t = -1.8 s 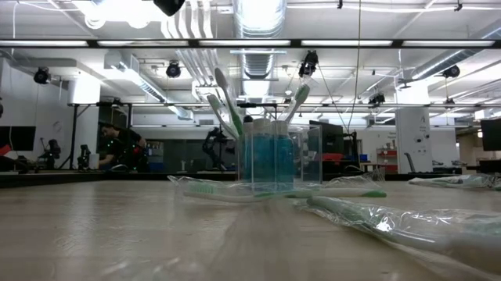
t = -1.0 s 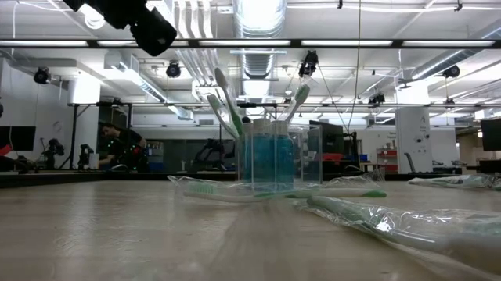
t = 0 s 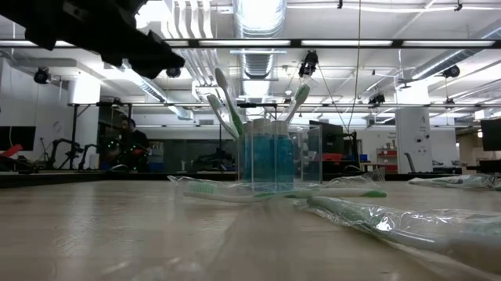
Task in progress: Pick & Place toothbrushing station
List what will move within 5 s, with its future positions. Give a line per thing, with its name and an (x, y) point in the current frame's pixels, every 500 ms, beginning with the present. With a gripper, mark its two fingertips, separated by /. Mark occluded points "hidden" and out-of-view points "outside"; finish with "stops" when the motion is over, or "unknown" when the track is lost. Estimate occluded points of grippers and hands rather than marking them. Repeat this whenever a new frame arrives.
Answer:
plastic-wrapped green and white toothbrush: (282, 191) (282, 191) (282, 191) (282, 191) (282, 191) (282, 191) (282, 191) (277, 182) (251, 140) (225, 99) (203, 67)
robot's left gripper: (183, 59)/(169, 50) (181, 104)/(163, 99) (191, 127)/(172, 127) (201, 151)/(184, 151) (204, 177)/(187, 180) (196, 182)/(179, 183) (196, 182)/(183, 183) (188, 183)/(188, 183) (191, 148)/(191, 147) (151, 80)/(151, 80) (139, 26)/(139, 26)

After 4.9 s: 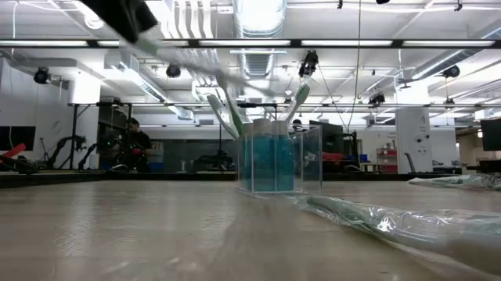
plastic-wrapped green and white toothbrush: (204, 66) (202, 71) (200, 77) (191, 91) (204, 80) (209, 74) (213, 67) (215, 54) (218, 40) (225, 41) (226, 46)
robot's left gripper: (137, 42)/(137, 42) (138, 13)/(138, 12) (154, 37)/(154, 37) (154, 43)/(154, 43) (176, 43)/(176, 43) (183, 42)/(183, 42) (195, 28)/(195, 28) (207, 17)/(207, 17) (212, 2)/(212, 2) stops

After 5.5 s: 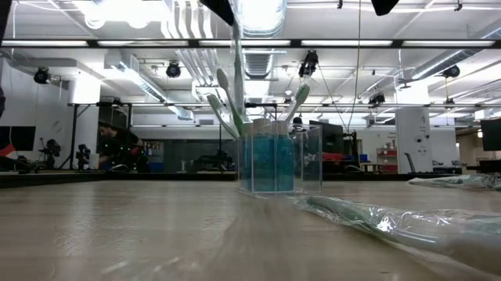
plastic-wrapped green and white toothbrush: (238, 72) (241, 90) (244, 107) (245, 118) (245, 127) stops
robot's left gripper: (230, 25)/(230, 25) (239, 48)/(239, 48) (230, 57)/(230, 57) (229, 74)/(228, 74) (220, 78)/(219, 77) (218, 79)/(217, 78) (218, 76)/(218, 75) (220, 75)/(219, 74) (225, 72)/(224, 71) (218, 77)/(213, 72) (226, 45)/(223, 42)

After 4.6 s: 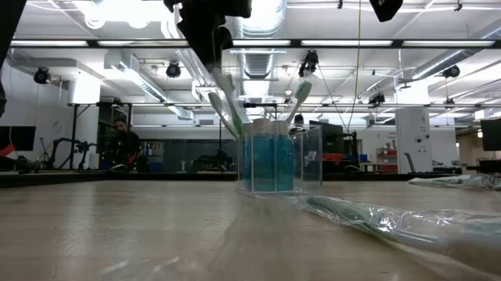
robot's left gripper: (215, 77)/(210, 73) (229, 33)/(227, 29) outside outside outside outside outside outside outside stops

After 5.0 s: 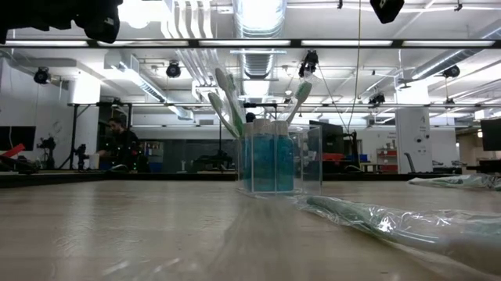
robot's right gripper: outside outside (314, 23)/(316, 30) (306, 53)/(309, 61) (314, 32)/(322, 42) (311, 63)/(327, 73) (310, 79)/(328, 87) (306, 94)/(324, 101) (301, 101)/(320, 108) (304, 67)/(318, 74) outside

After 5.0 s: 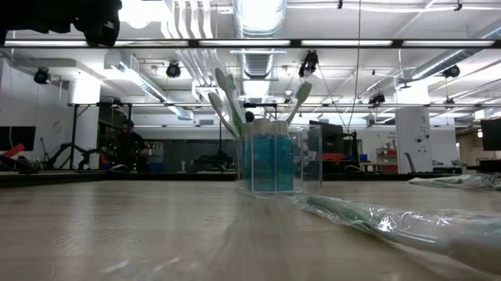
robot's left gripper: (119, 0)/outside (119, 0)/outside (120, 1)/outside (120, 2)/outside outside (134, 87)/(135, 73) (152, 90)/(154, 75) (178, 89)/(181, 69) (192, 105)/(200, 90) (183, 119)/(185, 101) (210, 147)/(212, 128)

